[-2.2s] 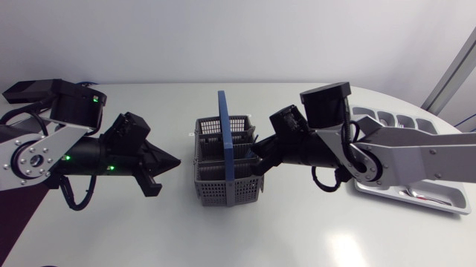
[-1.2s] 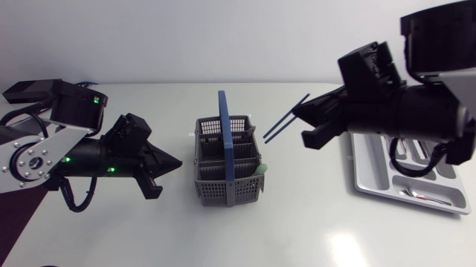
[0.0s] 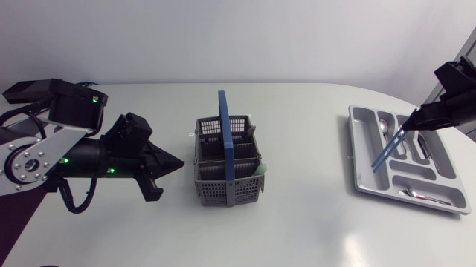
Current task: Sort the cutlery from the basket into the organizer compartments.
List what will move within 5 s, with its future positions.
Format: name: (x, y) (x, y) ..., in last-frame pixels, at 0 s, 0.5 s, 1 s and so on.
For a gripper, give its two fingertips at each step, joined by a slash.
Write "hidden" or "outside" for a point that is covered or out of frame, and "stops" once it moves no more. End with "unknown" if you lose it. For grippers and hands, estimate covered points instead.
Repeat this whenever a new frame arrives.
blue chopstick: (394, 138) (381, 149) (371, 155) (360, 150) stops
blue chopstick: (396, 144) (383, 152) (376, 156) (370, 155) (367, 157) (364, 159) stops
green plastic spoon: (251, 179) (251, 179) (251, 179) (251, 179) (251, 179) (251, 179) (251, 179) (250, 179) (249, 178) (257, 169) (297, 129)
robot's left gripper: (184, 170)/(184, 171) (183, 172)/(183, 172) (183, 172)/(183, 172) (180, 173)/(180, 174) (185, 181)/(185, 182) (185, 190)/(186, 191) stops
robot's right gripper: (402, 130)/(402, 130) (387, 137)/(387, 137) (371, 143)/(371, 143) (364, 134)/(371, 134) (331, 113)/(352, 109) (287, 153)/(302, 150) (266, 169)/(276, 168) (260, 174)/(268, 173) (257, 171)/(262, 170) (258, 164)/(259, 164) (289, 120)/(289, 120)

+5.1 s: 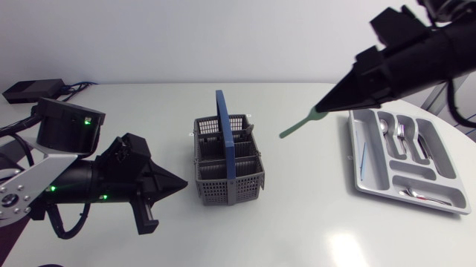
green plastic spoon: (305, 122) (403, 160) (442, 188) (435, 196) (432, 197) stops
small metal spoon: (243, 135) (243, 135) (243, 135) (243, 135) (243, 135) (243, 135) (243, 135) (243, 135) (240, 137) (231, 142) (228, 146)
grey cutlery basket with blue handle: (228, 156) (228, 156) (228, 156) (228, 156) (228, 156) (228, 156) (228, 156) (228, 156) (222, 158) (210, 163) (204, 167)
robot's left gripper: (187, 191)/(187, 192) (188, 193)/(189, 194) (191, 196)/(191, 197) (191, 196)/(191, 197) (190, 197)/(191, 198) (189, 200)/(189, 200) (193, 205)/(194, 205) (197, 212)/(197, 213) (195, 210)/(195, 211) (177, 202)/(177, 203) (167, 207)/(167, 207)
robot's right gripper: (315, 113)/(315, 113) (418, 151)/(418, 151) (449, 183)/(449, 183) (421, 194)/(424, 195) (419, 165)/(444, 166) (331, 128)/(354, 123) (272, 152)/(290, 148) (265, 117)/(267, 117) (248, 130)/(248, 130) (239, 158)/(239, 158) (242, 128)/(242, 128)

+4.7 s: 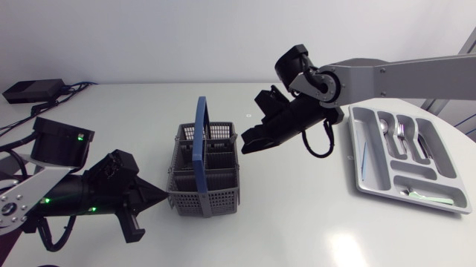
small metal spoon: (228, 144) (228, 147) (228, 149) (226, 163) (248, 177) (253, 182) (252, 179) (250, 176) stops
grey cutlery basket with blue handle: (205, 165) (204, 167) (203, 169) (198, 174) (224, 177) (234, 173) (233, 170) (232, 166) stops
robot's left gripper: (168, 202)/(168, 202) (169, 210)/(169, 211) (171, 210)/(171, 210) (161, 206)/(162, 206) (174, 191)/(175, 192) (188, 171)/(188, 171) (173, 152)/(173, 153) (156, 169)/(156, 170) (157, 185)/(158, 186) (152, 193)/(152, 193) (153, 195)/(153, 196)
robot's right gripper: (243, 153)/(243, 153) (236, 118)/(236, 118) (228, 127)/(228, 127) (239, 146)/(239, 146) (270, 169)/(270, 169) (282, 180)/(282, 180) (289, 166)/(289, 166) (285, 171)/(299, 156) (266, 187)/(275, 160) (259, 186)/(263, 160) (255, 186)/(258, 162)

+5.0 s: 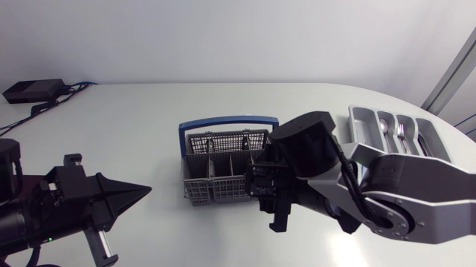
robot's left gripper: (153, 195)/(153, 196) (156, 205)/(156, 206) (190, 210)/(190, 211) (238, 179)/(240, 187) (254, 171)/(256, 181) (250, 173)/(252, 183) (248, 173)/(249, 183) (247, 168)/(248, 178) (251, 169)/(252, 174) (249, 164)/(249, 166) (244, 117)/(244, 119)
robot's right gripper: (255, 186)/(258, 162) (253, 183)/(255, 165) (259, 180)/(263, 162) (299, 186)/(307, 166) (318, 202)/(329, 179) (320, 207)/(332, 183) (320, 209)/(331, 185) (320, 209)/(330, 186) (320, 210)/(331, 187) (320, 209)/(332, 186) (322, 199)/(336, 176)

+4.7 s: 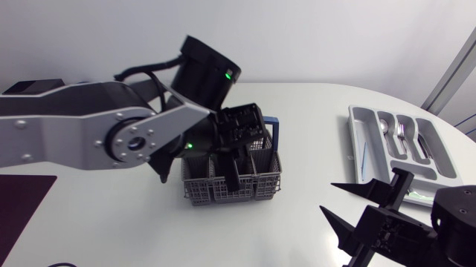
small metal spoon: hidden hidden (261, 138) (263, 126) (263, 124) (264, 125) (313, 142) (370, 159) (406, 166) (427, 173) (428, 186)
robot's left gripper: (249, 146)/(249, 147) (245, 126)/(246, 128) (256, 120)/(257, 121) (254, 110)/(255, 110) (253, 109)/(254, 110) (248, 106)/(258, 112) (203, 70)/(236, 84) (164, 66)/(199, 80) (150, 70)/(185, 84) (149, 74)/(184, 89) (148, 84)/(183, 100)
robot's right gripper: (321, 209)/(332, 186) (315, 184)/(332, 161) (276, 155)/(293, 132) (254, 134)/(265, 120) (256, 123)/(259, 120) (255, 125)/(256, 124) (307, 146)/(307, 146) (373, 159)/(373, 159) (410, 159)/(411, 158) (422, 175)/(422, 174) (425, 188)/(425, 187)

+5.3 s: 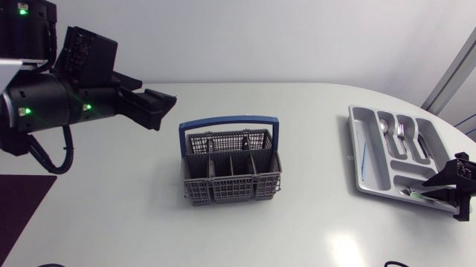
robot's left gripper: (144, 90)/(179, 108) (123, 111)/(157, 130) (139, 148)/(165, 169) (155, 160)/(178, 182) (162, 149)/(184, 169) (164, 147)/(186, 166) (164, 147)/(185, 167) (132, 128)/(159, 145) (97, 121)/(133, 135) (66, 126)/(109, 141) (63, 152)/(106, 160)
robot's right gripper: (421, 196)/(421, 187) (394, 181)/(398, 156) (307, 168)/(316, 141) (282, 180)/(291, 155) (276, 177)/(287, 153) (276, 173)/(287, 150) (277, 172)/(289, 148) (303, 160)/(321, 133) (345, 149)/(376, 123) (380, 138)/(427, 118) (389, 147)/(440, 137)

